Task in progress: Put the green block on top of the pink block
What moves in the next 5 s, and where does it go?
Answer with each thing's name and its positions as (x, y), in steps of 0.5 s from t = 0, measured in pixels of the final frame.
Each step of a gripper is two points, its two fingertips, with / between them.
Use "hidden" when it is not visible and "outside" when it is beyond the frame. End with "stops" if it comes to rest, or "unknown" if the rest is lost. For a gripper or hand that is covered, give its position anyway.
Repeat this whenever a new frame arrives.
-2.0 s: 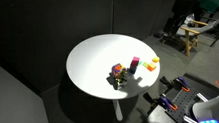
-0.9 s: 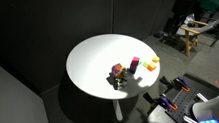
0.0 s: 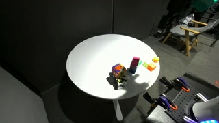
gripper: (168, 32)/(159, 37) (161, 32)/(154, 36) (161, 33)/(154, 37) (157, 33)/(150, 36) (154, 34)/(146, 37) (153, 34)/(146, 37) (152, 38)/(145, 41) (150, 42)/(143, 45) (149, 47)/(142, 50) (146, 51)/(140, 54) (143, 53)/(137, 56)

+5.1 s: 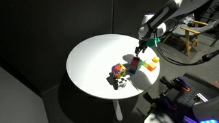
green block: (139, 63) (139, 63) (139, 63) (139, 63) (139, 63) (139, 62) (139, 60) (140, 57) (141, 52) (143, 50) (144, 49)
gripper: (143, 53)/(137, 56) (143, 53)/(137, 57) (142, 55)/(136, 58) (142, 57)/(136, 60) (141, 58)/(135, 61) (139, 60)/(136, 62) (139, 58)/(136, 60) (141, 55)/(138, 57) (142, 50)/(139, 52) (143, 47)/(140, 49) (144, 46)/(143, 50)

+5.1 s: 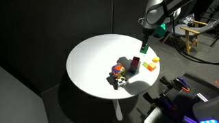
green block: (144, 49) (144, 51) (144, 52) (144, 52) (143, 53) (141, 54) (140, 55) (138, 56) stops
gripper: (144, 46)/(143, 50) (143, 48)/(143, 52) (143, 50)/(143, 53) (143, 50)/(143, 53) (142, 50)/(142, 54) (140, 51)/(140, 55) (139, 52)/(138, 56) (138, 52)/(137, 56) (137, 53)/(136, 57) (137, 51)/(136, 58) (138, 49)/(136, 55)

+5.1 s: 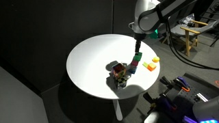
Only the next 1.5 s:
gripper: (138, 48)/(137, 55) (143, 48)/(140, 55) (151, 49)/(146, 56) (158, 50)/(153, 56)

